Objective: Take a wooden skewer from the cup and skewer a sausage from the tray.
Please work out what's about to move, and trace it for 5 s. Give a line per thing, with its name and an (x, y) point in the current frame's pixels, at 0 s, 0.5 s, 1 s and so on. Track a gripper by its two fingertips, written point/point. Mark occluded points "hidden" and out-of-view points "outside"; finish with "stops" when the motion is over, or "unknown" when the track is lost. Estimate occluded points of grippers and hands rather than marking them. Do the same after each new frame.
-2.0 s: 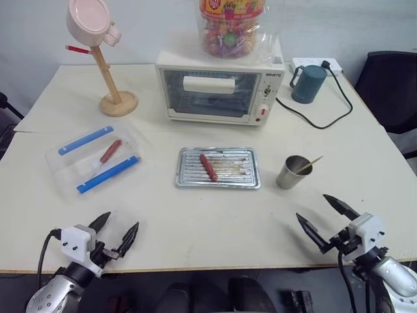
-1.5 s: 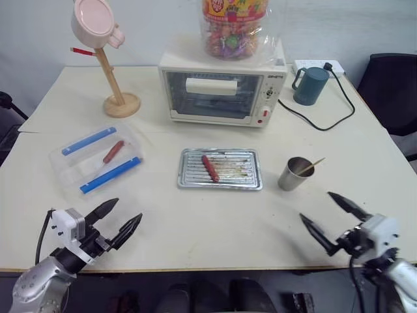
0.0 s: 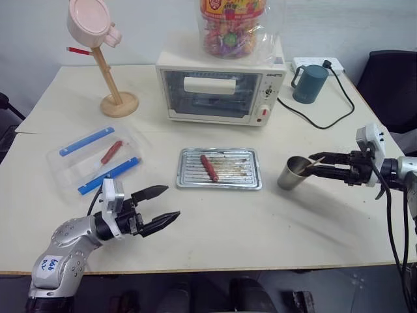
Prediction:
wooden skewer: (306, 170) (316, 149) (296, 138) (239, 170) (228, 176) (221, 174) (142, 189) (149, 183) stops
left gripper: (168, 187)/(180, 212) (175, 181)/(186, 206) (190, 170)/(199, 196) (223, 164)/(229, 192) (228, 171)/(231, 180) (220, 171)/(222, 175) (139, 190)/(141, 192) (146, 184)/(148, 186) (149, 183)/(150, 185) stops
right gripper: (304, 170)/(308, 157) (328, 139)/(330, 131) (319, 120)/(318, 117) (256, 155)/(256, 151) (243, 161)/(244, 157) (246, 162)/(248, 155) (278, 218)/(291, 185) (225, 171)/(240, 144) (199, 173)/(212, 158) (199, 169)/(207, 162) (200, 170)/(206, 162)

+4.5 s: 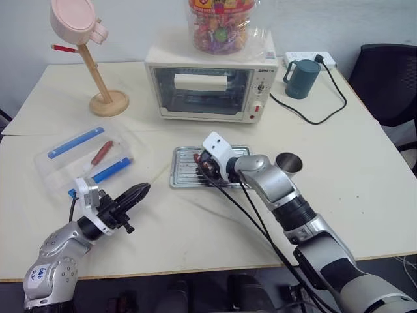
wooden skewer: (150, 183) (151, 182) (151, 181) (150, 188) (166, 204) (177, 203) (178, 202) (170, 205) (161, 212) (163, 217) (166, 216)
red sausage: (205, 166) (204, 166) (204, 167) (212, 173) (235, 198) (233, 194) (226, 214) (225, 228) stops
left gripper: (149, 183)/(150, 186) (149, 182)/(151, 184) (149, 181)/(151, 183) (148, 186)/(149, 190) (163, 202)/(163, 205) (174, 200)/(174, 205) (175, 200)/(175, 204) (168, 203)/(168, 207) (159, 210)/(160, 214) (161, 215)/(162, 219) (164, 213)/(164, 218)
right gripper: (199, 169)/(207, 162) (200, 170)/(206, 162) (200, 170)/(206, 163) (208, 175)/(210, 167) (230, 205)/(227, 194) (228, 202)/(225, 191) (226, 201)/(224, 191) (228, 217)/(226, 200) (226, 238)/(225, 215) (221, 236)/(222, 219) (220, 233)/(222, 224)

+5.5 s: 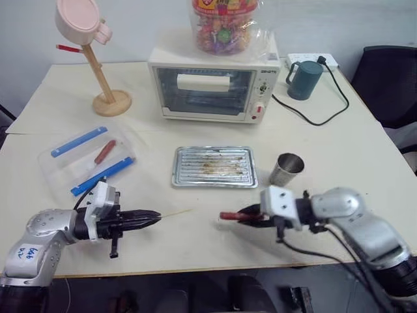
wooden skewer: (163, 217) (179, 214) (184, 211) (184, 212) (182, 215) (183, 215) (186, 215) (191, 213) (198, 211) (166, 192) (98, 160)
red sausage: (242, 217) (243, 209) (240, 210) (239, 212) (240, 210) (240, 210) (238, 210) (234, 210) (229, 209) (198, 175) (119, 125)
left gripper: (161, 214)/(162, 218) (176, 211)/(176, 217) (180, 209)/(180, 213) (180, 209)/(180, 214) (179, 212)/(179, 217) (180, 212)/(180, 217) (183, 211)/(183, 216) (188, 210)/(188, 215) (195, 209)/(195, 213) (162, 191)/(163, 195) (95, 161)/(98, 164)
right gripper: (237, 222)/(237, 212) (238, 215)/(237, 205) (235, 217)/(234, 206) (235, 219)/(233, 208) (236, 217)/(234, 206) (236, 216)/(234, 205) (234, 217)/(233, 206) (227, 216)/(225, 206) (214, 215)/(212, 205) (235, 215)/(236, 183) (257, 188)/(274, 151)

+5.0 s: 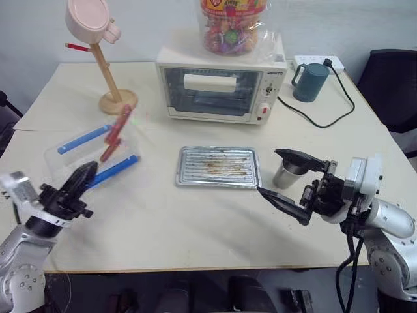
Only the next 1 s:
wooden skewer: (98, 160) (78, 153) (91, 174)
red sausage: (119, 125) (107, 131) (115, 158)
left gripper: (95, 161)/(98, 164) (74, 153)/(76, 156) (68, 162)/(77, 170)
right gripper: (257, 188)/(274, 151) (261, 201)/(279, 165) (263, 201)/(281, 165)

